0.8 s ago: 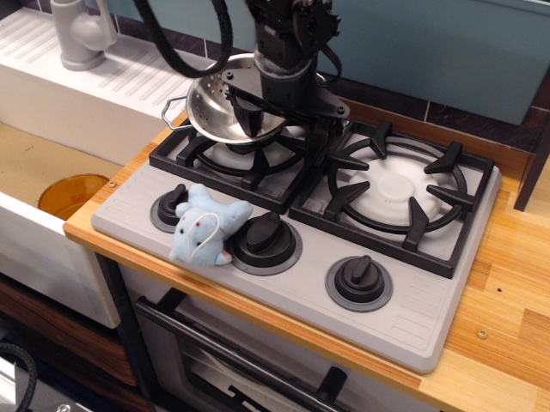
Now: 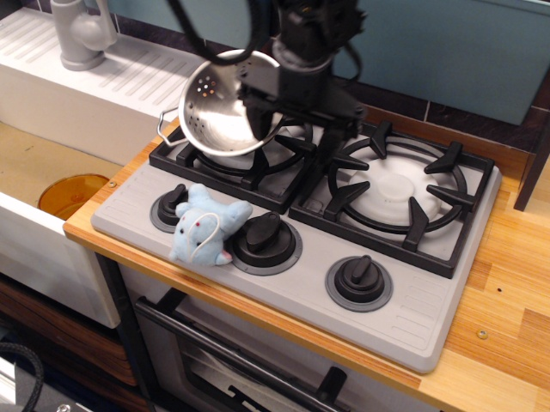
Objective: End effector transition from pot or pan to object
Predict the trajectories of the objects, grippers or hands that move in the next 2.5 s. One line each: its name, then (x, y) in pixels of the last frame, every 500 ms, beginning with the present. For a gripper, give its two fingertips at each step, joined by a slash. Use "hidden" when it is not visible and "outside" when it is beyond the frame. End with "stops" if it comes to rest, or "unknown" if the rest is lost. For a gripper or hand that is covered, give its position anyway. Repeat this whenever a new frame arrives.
steel colander: (236, 105) (241, 105) (246, 106) stops
black gripper: (260, 139)/(324, 163) (252, 113)/(320, 142) (245, 88)/(316, 120) (229, 103)/(302, 137) (209, 146)/(281, 178) (188, 190)/(260, 220)

